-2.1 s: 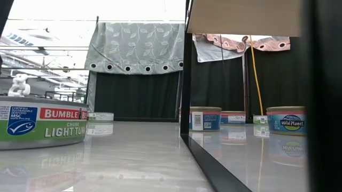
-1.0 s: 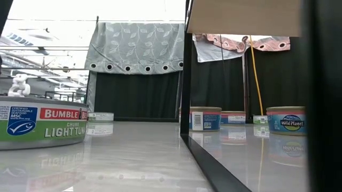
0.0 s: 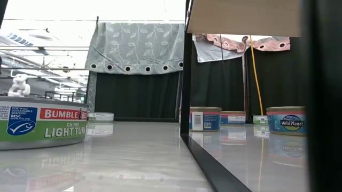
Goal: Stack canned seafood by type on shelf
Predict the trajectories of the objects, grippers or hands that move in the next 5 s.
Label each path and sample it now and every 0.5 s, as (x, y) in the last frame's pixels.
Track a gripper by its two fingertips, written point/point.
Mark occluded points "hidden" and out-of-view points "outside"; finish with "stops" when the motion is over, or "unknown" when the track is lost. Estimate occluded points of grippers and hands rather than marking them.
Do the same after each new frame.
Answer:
robot's left gripper: outside outside outside outside outside outside outside outside outside outside (182, 18)/outside
robot's right gripper: outside outside outside outside outside outside outside outside outside outside (238, 19)/(239, 19)

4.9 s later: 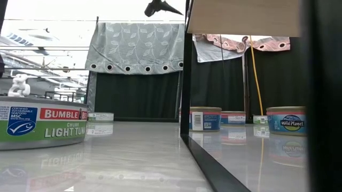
blue Wild Planet can: (290, 121) (290, 121) (290, 121) (290, 121) (290, 121) (290, 121) (290, 121) (290, 121) (290, 121) (292, 118) (302, 108)
robot's left gripper: (184, 14)/outside (168, 26)/(180, 10) (152, 31)/(163, 17) (154, 28)/(166, 14) (154, 26)/(167, 12) (155, 24)/(167, 8) (154, 24)/(168, 9) (154, 24)/(168, 8) (154, 23)/(168, 7) (152, 24)/(165, 9) (150, 23)/(163, 7)
robot's right gripper: (243, 10)/(244, 10) (290, 46)/(290, 46) (300, 85)/(300, 85) (298, 96)/(298, 96) (309, 113)/(309, 113) (316, 115)/(316, 115) (315, 111)/(315, 111) (307, 114)/(307, 114) (308, 119)/(308, 119) (304, 120)/(304, 120) (296, 120)/(296, 120)

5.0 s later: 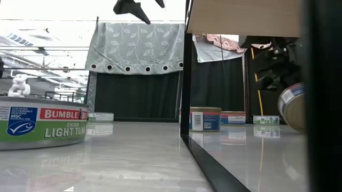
blue Wild Planet can: (302, 108) (309, 110) (306, 110) (299, 110) (291, 110) (274, 79) (256, 32) hidden hidden hidden hidden
robot's left gripper: (150, 23)/(163, 7) (150, 23)/(163, 7) (152, 24)/(165, 9) (148, 22)/(162, 5) (143, 11)/outside outside outside outside outside outside outside
robot's right gripper: (296, 120)/(296, 120) (287, 106)/(287, 106) (315, 69)/(310, 81) (304, 88)/(294, 96) (303, 111)/(287, 114) (296, 99)/(289, 101) outside outside outside outside outside

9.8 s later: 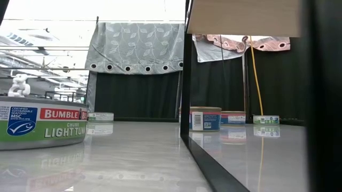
robot's left gripper: outside outside outside outside outside outside (127, 8)/outside (133, 65)/(143, 58) (133, 61)/(143, 53) stops
robot's right gripper: outside outside outside outside outside outside (244, 6)/(254, 27) (244, 43)/(259, 51) (278, 92)/(278, 92) (279, 111)/(279, 111) (271, 114)/(271, 114)

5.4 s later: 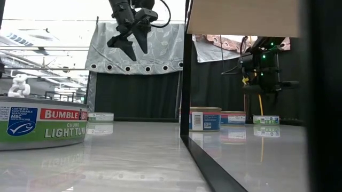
green tuna can: (266, 120) (266, 120) (266, 120) (271, 114) (285, 113) (291, 113) (287, 113) (285, 113) (282, 113) stops
robot's left gripper: (135, 60)/(146, 52) (136, 59)/(146, 51) (136, 58)/(146, 50) (136, 58)/(146, 50) (136, 58)/(145, 51) (136, 58)/(145, 50) (136, 57)/(145, 48) (137, 54)/(145, 45) stops
robot's right gripper: (273, 115)/(273, 115) (274, 116)/(274, 116) (278, 119)/(278, 119) (283, 122)/(283, 122) (292, 124)/(292, 124) (269, 73)/(273, 75) (278, 90)/(283, 88) (279, 104)/(283, 102) (281, 105)/(282, 104) (286, 103)/(287, 102) (281, 99)/(284, 99)

